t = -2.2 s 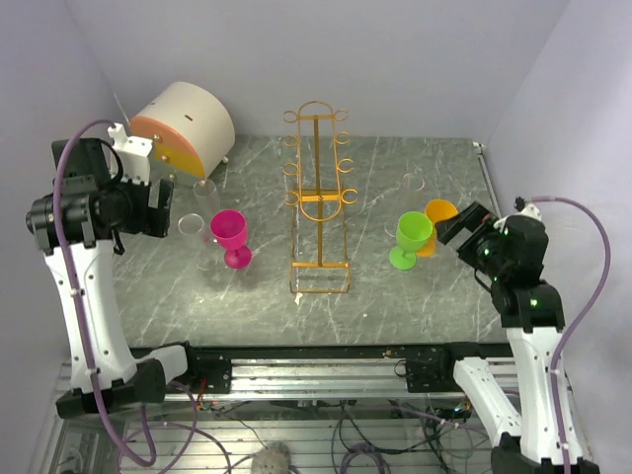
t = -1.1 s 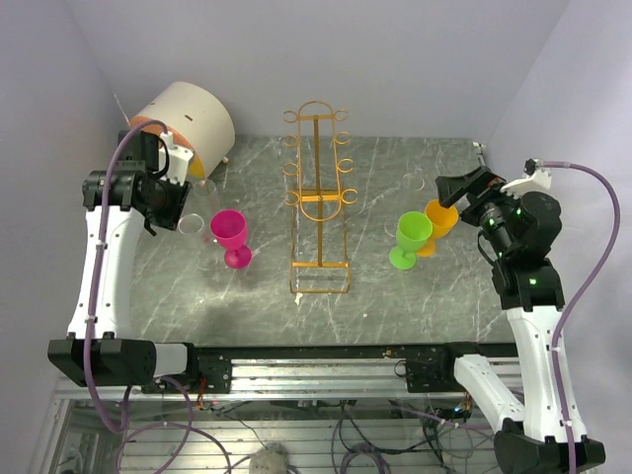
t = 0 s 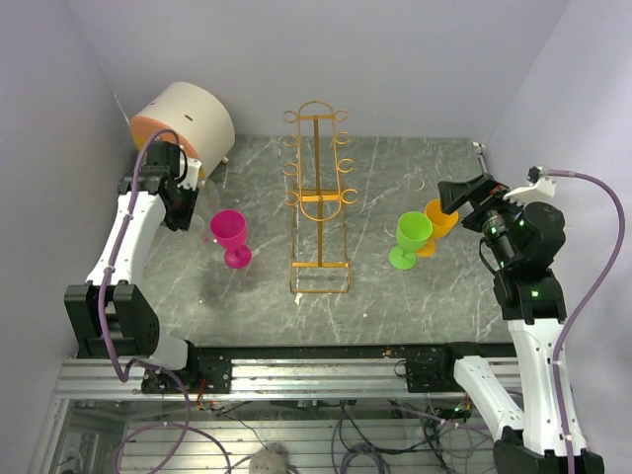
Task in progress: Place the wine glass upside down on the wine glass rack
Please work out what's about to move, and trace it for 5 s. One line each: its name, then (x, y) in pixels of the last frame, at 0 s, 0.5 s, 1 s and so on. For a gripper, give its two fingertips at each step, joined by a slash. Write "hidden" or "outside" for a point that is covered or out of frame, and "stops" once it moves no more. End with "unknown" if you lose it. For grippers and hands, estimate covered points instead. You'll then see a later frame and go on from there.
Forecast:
clear wine glass: (196, 239) (195, 239) (173, 206) (163, 176) (162, 137) (166, 130) (171, 135) (171, 142) (170, 146) (169, 152) (166, 154)
robot's left gripper: (174, 226)/(184, 228) (179, 228)/(179, 228) (152, 193)/(152, 193) (132, 164)/(132, 164) (123, 129)/(123, 129) (143, 141)/(143, 141) (140, 146)/(140, 146) (137, 151)/(137, 151) (139, 160)/(139, 160) (137, 166)/(137, 166) (136, 168)/(136, 168)
robot's right gripper: (441, 182)/(471, 195) (439, 186)/(470, 198) (442, 179)/(474, 188) (426, 131)/(430, 131) (268, 135)/(273, 157) (223, 129)/(225, 159) (200, 109)/(197, 138) (197, 108)/(194, 133) (184, 116)/(183, 133) (181, 120)/(179, 131) (176, 130)/(175, 135)

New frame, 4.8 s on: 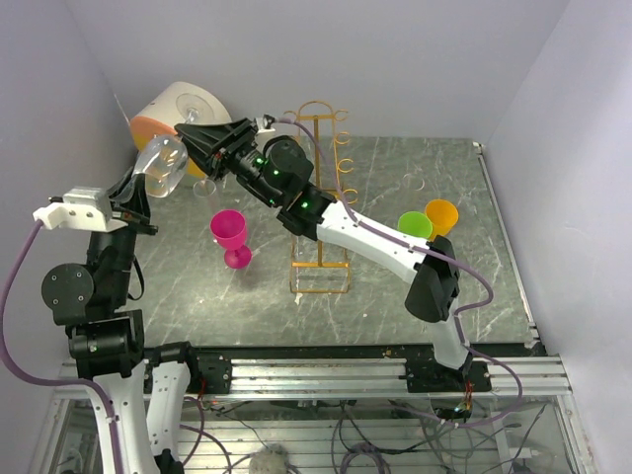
clear wine glass: (167, 153) (164, 154) (167, 146) (181, 138) (196, 139) (290, 105) (381, 109) (402, 121) (376, 129) (357, 134) (350, 139)
robot's left gripper: (136, 167)/(136, 167) (134, 170)/(134, 170) (133, 171)/(147, 173) (127, 183)/(160, 191) (54, 147)/(89, 143) (30, 146)/(61, 139) (61, 129)/(89, 127) (104, 143)/(121, 143) (113, 156)/(130, 156) (119, 161)/(134, 161) (126, 162)/(142, 162)
robot's right gripper: (177, 128)/(176, 136) (173, 133)/(172, 136) (169, 126)/(169, 129) (185, 114)/(185, 117) (199, 109)/(200, 111) (280, 74)/(281, 75) (426, 67)/(429, 68) (410, 101)/(413, 101) (370, 111)/(372, 110) (355, 117)/(357, 115) (349, 127)/(350, 125)

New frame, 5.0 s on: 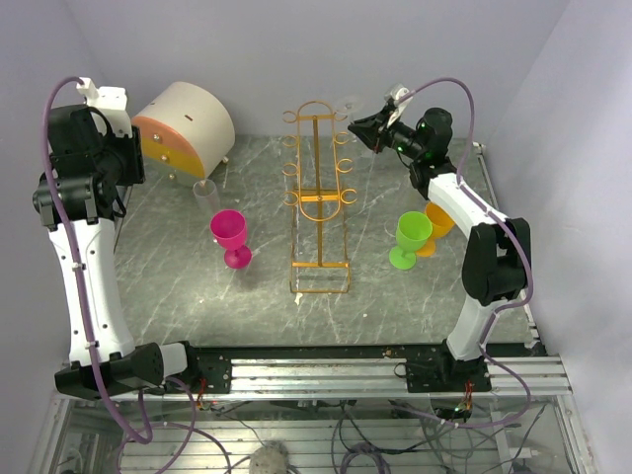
clear champagne flute: (209, 203) (209, 203) (209, 203) (209, 203) (209, 203) (209, 203) (209, 203) (195, 183) (166, 140) (168, 141) (171, 141)
robot's left gripper: (126, 162)/(142, 163) (129, 165)/(146, 166) (153, 171)/(169, 173) (181, 165)/(192, 166) (191, 174)/(198, 175) (196, 182)/(202, 183) (197, 189)/(201, 190) (194, 187)/(194, 187) (128, 136)/(128, 136) (136, 128)/(136, 128) (139, 142)/(139, 142)
robot's right gripper: (349, 127)/(350, 125) (343, 128)/(345, 125) (338, 134)/(340, 131) (333, 140)/(348, 121) (349, 149)/(377, 124) (386, 167)/(422, 157) (394, 180)/(429, 169) (384, 192)/(412, 179) (386, 180)/(379, 178) (241, 143)/(244, 175) (198, 104)/(194, 142)

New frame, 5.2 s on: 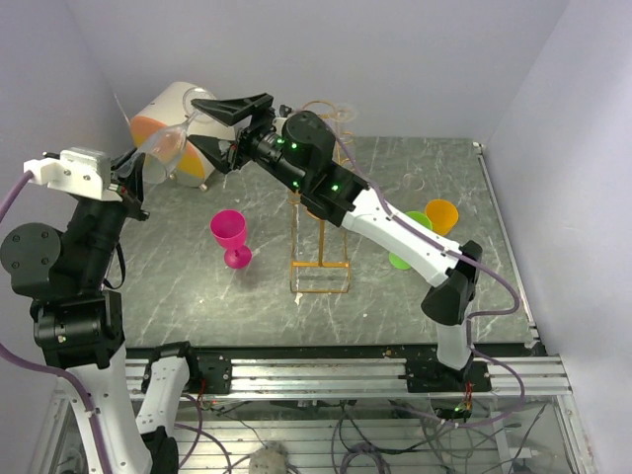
clear champagne flute: (172, 141) (178, 141) (179, 145) (179, 144) (187, 138) (191, 139) (198, 141) (250, 137) (310, 134) (381, 137) (413, 159)
robot's left gripper: (139, 149)/(139, 149) (144, 147)/(144, 147) (147, 150)/(147, 150) (151, 154)/(151, 154) (138, 150)/(169, 160) (80, 142)/(138, 150) (19, 149)/(76, 138) (53, 149)/(102, 143) (82, 152)/(126, 150) (114, 155)/(151, 156) (132, 168)/(164, 169)
robot's right gripper: (193, 105)/(189, 137) (189, 110)/(187, 133) (189, 125)/(189, 127) (185, 125)/(185, 128) (199, 116)/(199, 119) (197, 106)/(197, 108) (208, 113)/(208, 115) (221, 119)/(222, 120) (288, 98)/(289, 98) (394, 97)/(396, 97) (426, 132)/(428, 132)

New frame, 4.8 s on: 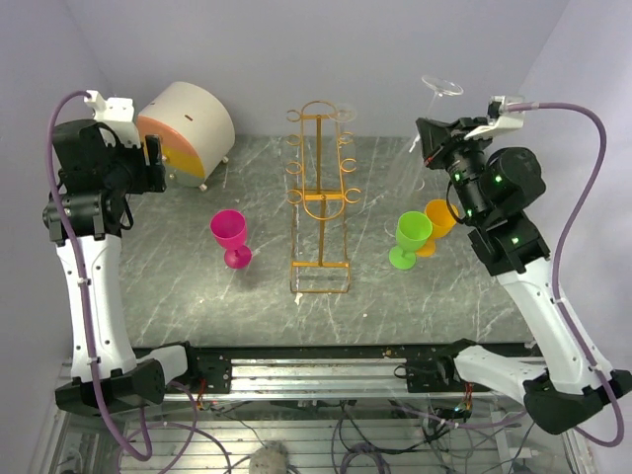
clear champagne flute: (415, 153) (398, 165) (376, 173) (364, 175) (357, 176) (354, 176) (351, 176) (348, 177) stops
robot's left gripper: (130, 167)/(163, 168) (138, 177)/(169, 178) (140, 183)/(171, 184) (142, 183)/(173, 184) (145, 183)/(175, 185) (147, 184)/(177, 186) (157, 190)/(185, 192) (159, 192)/(186, 194) (174, 201)/(200, 204) (184, 203)/(210, 208) (196, 212)/(215, 217)
robot's right gripper: (422, 119)/(424, 119) (401, 139)/(404, 139) (374, 148)/(376, 147) (363, 151)/(365, 150) (356, 152)/(357, 151) (352, 152)/(354, 151) (348, 154)/(350, 152) (347, 153)/(348, 151) (344, 152)/(345, 150) (341, 160)/(352, 147) (351, 174)/(378, 149)

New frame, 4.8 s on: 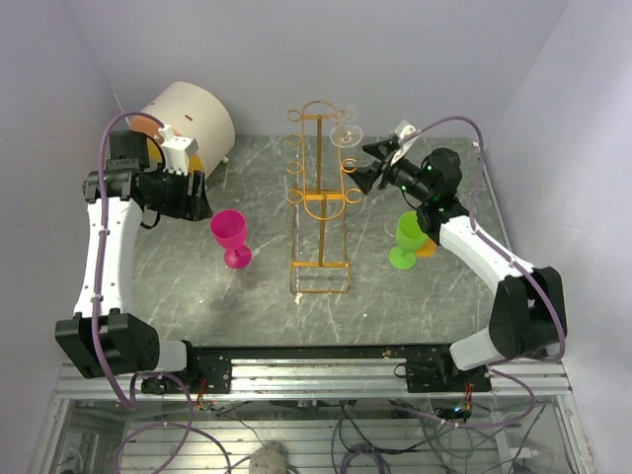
pink wine glass: (231, 236) (231, 236) (231, 236) (229, 233) (217, 218) (211, 228) (208, 228) (204, 227) (188, 222) (187, 211) (191, 204)
robot's left gripper: (192, 209)/(213, 214) (199, 215)/(214, 218) (205, 217)/(216, 219) (216, 224)/(216, 224) (206, 207)/(206, 207) (185, 224)/(185, 224) (182, 223)/(182, 223) (173, 230)/(173, 230) (146, 237)/(146, 237) (145, 233)/(145, 233) (148, 227)/(148, 227)
robot's right gripper: (345, 167)/(362, 148) (371, 180)/(404, 161) (403, 195)/(441, 186) (407, 206)/(442, 198) (390, 265)/(397, 261) (388, 259)/(382, 273) (342, 266)/(346, 286) (303, 282)/(305, 295) (265, 251)/(265, 262) (219, 202)/(224, 210) (205, 176)/(205, 185)

